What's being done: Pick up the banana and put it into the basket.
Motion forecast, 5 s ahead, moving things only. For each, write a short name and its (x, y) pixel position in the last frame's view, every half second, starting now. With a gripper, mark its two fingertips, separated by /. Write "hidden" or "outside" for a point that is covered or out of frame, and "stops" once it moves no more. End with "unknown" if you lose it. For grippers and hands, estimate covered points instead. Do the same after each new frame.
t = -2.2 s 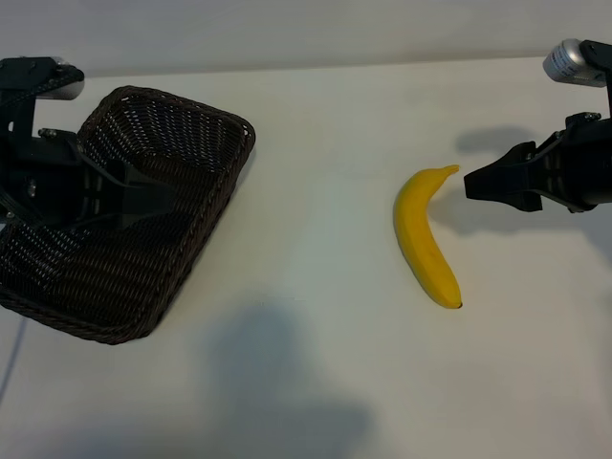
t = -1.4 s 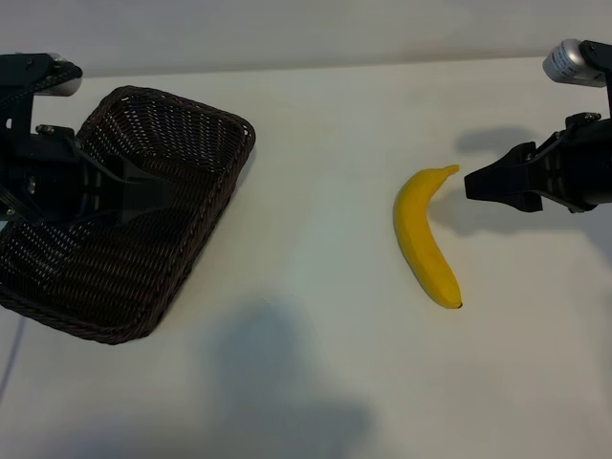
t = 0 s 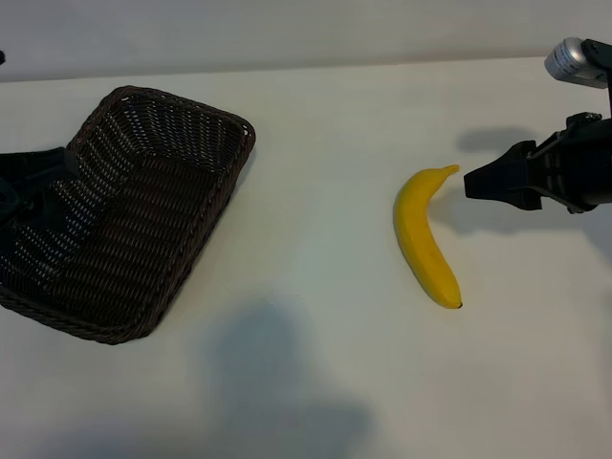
dark brown wicker basket: (125, 214) (125, 214) (125, 214) (125, 214) (125, 214) (125, 214) (126, 213) (128, 208) (130, 203) (138, 189) (160, 149)
robot's left gripper: (8, 241)/(58, 222) outside/(16, 258) outside/(4, 294) outside/(17, 302) outside/(28, 297) (23, 341)/(51, 297) (43, 336)/(69, 295) (52, 327)/(68, 302) (56, 315)/(65, 299) (48, 271)/(57, 259) (25, 198)/(37, 189)

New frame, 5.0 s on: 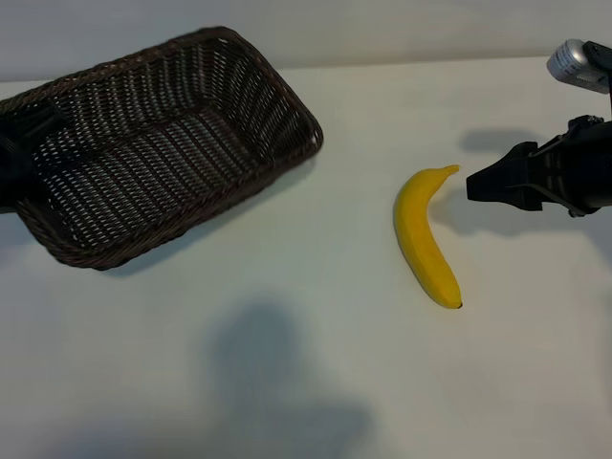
dark brown wicker basket: (160, 149) (221, 178) (240, 211) (259, 222) (271, 229) stops
robot's left gripper: (25, 198)/(37, 189) (84, 191)/(96, 186) (123, 208)/(133, 206) (149, 223)/(159, 221) (159, 228)/(169, 226) (130, 225)/(163, 222) (88, 148)/(128, 145) outside outside outside outside

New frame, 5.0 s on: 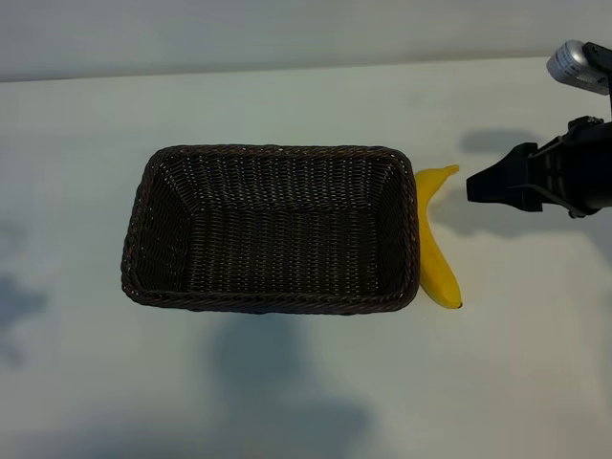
robot's right gripper: (475, 189)/(510, 190) (475, 189)/(510, 190) (475, 190)/(511, 191) (476, 192)/(512, 193) (481, 149)/(521, 150) (496, 182)/(543, 177) (479, 206)/(521, 185) (461, 238)/(498, 217) (443, 213)/(484, 199) (431, 221)/(471, 211) (440, 231)/(478, 224)

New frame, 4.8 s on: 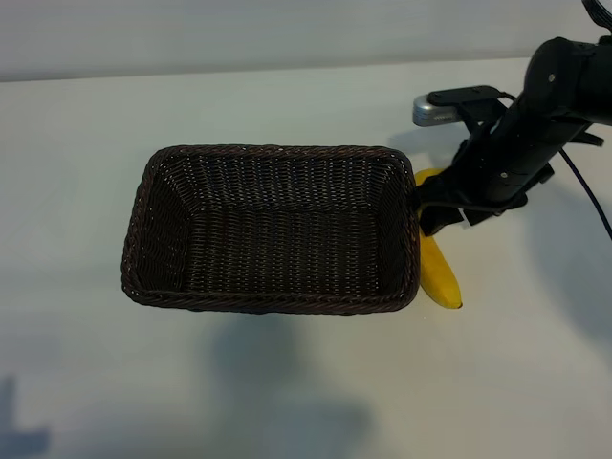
yellow banana: (423, 237) (423, 237) (423, 237) (423, 237) (424, 236) (426, 234) (441, 223) (463, 178) (433, 135) (354, 147) (316, 163)
robot's right gripper: (429, 227)/(468, 218) (425, 228)/(459, 225) (415, 230)/(449, 228) (413, 226)/(446, 224) (413, 242)/(446, 241) (416, 242)/(440, 242) (419, 235)/(442, 235) (462, 188)/(485, 191) (431, 132)/(454, 128) (341, 181)/(348, 156) (309, 212)/(306, 179)

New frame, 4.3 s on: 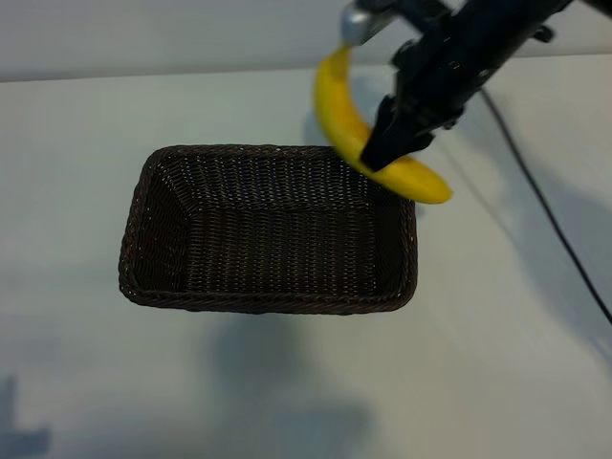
yellow banana: (368, 141) (330, 157) (292, 173) (273, 190) (278, 207) (275, 223) (274, 231) stops
robot's right gripper: (367, 163)/(380, 144) (317, 209)/(316, 177) (298, 207)/(296, 174) (295, 231)/(294, 201) (296, 237)/(295, 207) (306, 224)/(306, 184) (385, 151)/(397, 113) (508, 108)/(549, 99) (584, 117)/outside outside outside

